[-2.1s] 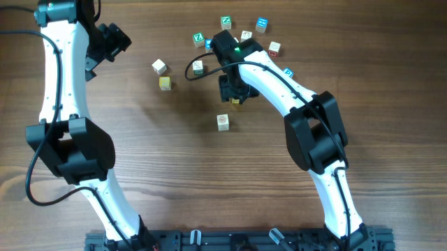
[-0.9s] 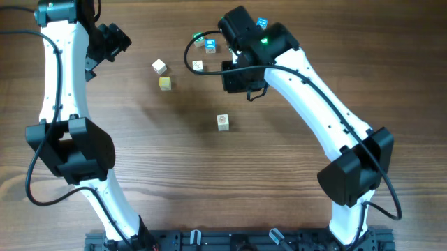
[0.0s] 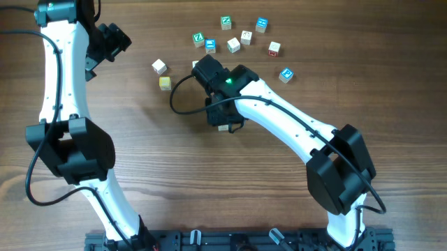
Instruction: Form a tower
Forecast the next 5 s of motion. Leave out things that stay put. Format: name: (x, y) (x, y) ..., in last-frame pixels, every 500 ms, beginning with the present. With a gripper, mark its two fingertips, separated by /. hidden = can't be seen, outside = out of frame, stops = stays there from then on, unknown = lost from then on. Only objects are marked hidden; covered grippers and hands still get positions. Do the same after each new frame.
red-sided letter block: (274, 49) (274, 49) (274, 49) (274, 49) (274, 49) (274, 49) (274, 49) (274, 49) (274, 49) (273, 50) (267, 62)
robot's right gripper: (219, 119)/(229, 118) (218, 119)/(230, 117) (215, 118)/(232, 116) (216, 118)/(230, 116) (218, 119)/(229, 118) (217, 118)/(229, 117) (218, 118)/(229, 117) (218, 117)/(227, 116) (209, 116)/(234, 113) (250, 34)/(278, 33) (265, 51)/(281, 52)

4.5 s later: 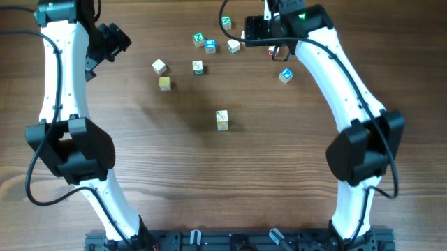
red-sided letter block: (274, 49) (267, 61) (261, 73) (254, 85) (259, 85) (261, 83) hidden (221, 110) (221, 114) stops
robot's right gripper: (247, 34)/(276, 33) (264, 51)/(282, 52) (272, 54)/(280, 54) (243, 83)/(266, 83) (253, 82)/(264, 79) (255, 79)/(264, 77) (228, 94)/(239, 92) (216, 110)/(227, 108) (217, 113)/(228, 111) (217, 113)/(228, 111) (206, 117)/(240, 111)

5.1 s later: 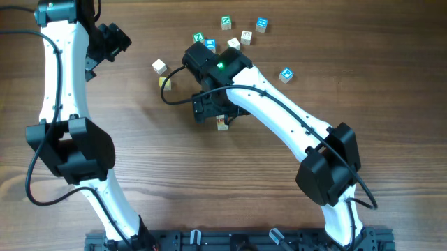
robot's right gripper: (205, 116)/(240, 111) (209, 114)/(235, 112) (210, 116)/(234, 114) (215, 116)/(230, 115) (216, 115)/(229, 115) (206, 113)/(235, 114) (238, 68)/(273, 71) (277, 67)/(306, 76) (282, 76)/(299, 80) (284, 73)/(296, 75) (288, 74)/(298, 75)

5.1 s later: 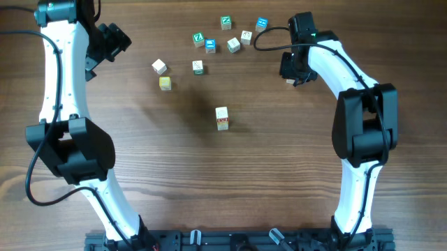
blue P block: (291, 77) (271, 80) (251, 83) (240, 85) hidden hidden hidden hidden hidden (223, 111) (223, 111)
robot's right gripper: (289, 74)/(298, 75) (295, 49)/(303, 50) (277, 64)/(285, 65) (223, 93)/(232, 92) (218, 105)/(227, 104) (218, 107)/(227, 106) (219, 108)/(228, 107) (212, 110)/(233, 107) (235, 86)/(258, 86) (247, 109)/(257, 110) (234, 119)/(244, 120)

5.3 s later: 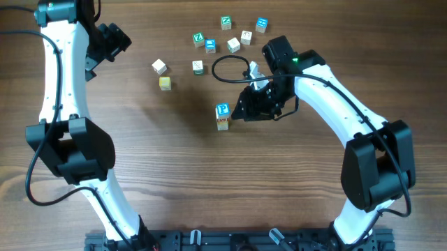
robot's left gripper: (96, 74)/(124, 51) (96, 74)/(124, 51) (96, 74)/(124, 51) (96, 74)/(124, 51) (96, 74)/(124, 51) (96, 74)/(124, 51) (96, 74)/(124, 51) (96, 74)/(124, 51) (96, 74)/(124, 51) (113, 59)/(121, 51) (170, 80)/(170, 80)
robot's right gripper: (234, 117)/(244, 118) (232, 115)/(243, 117) (229, 104)/(239, 105) (250, 117)/(250, 117) (231, 128)/(231, 128) (228, 122)/(229, 122) (229, 119)/(229, 120) (248, 103)/(256, 104) (207, 98)/(242, 87) (322, 44)/(356, 59) (323, 35)/(356, 50)

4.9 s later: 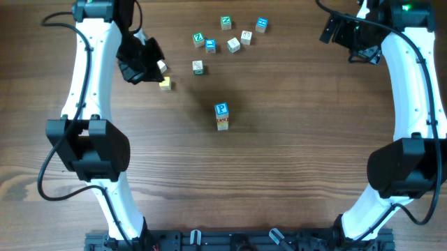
robot's left gripper: (161, 80)/(161, 80) (195, 92)/(195, 92) (206, 104)/(206, 104) (209, 110)/(209, 110) (212, 111)/(212, 111) (212, 110)/(212, 110) (212, 110)/(212, 110) (212, 109)/(213, 109) (212, 110)/(212, 110) (215, 113)/(216, 113) (196, 105)/(196, 105)

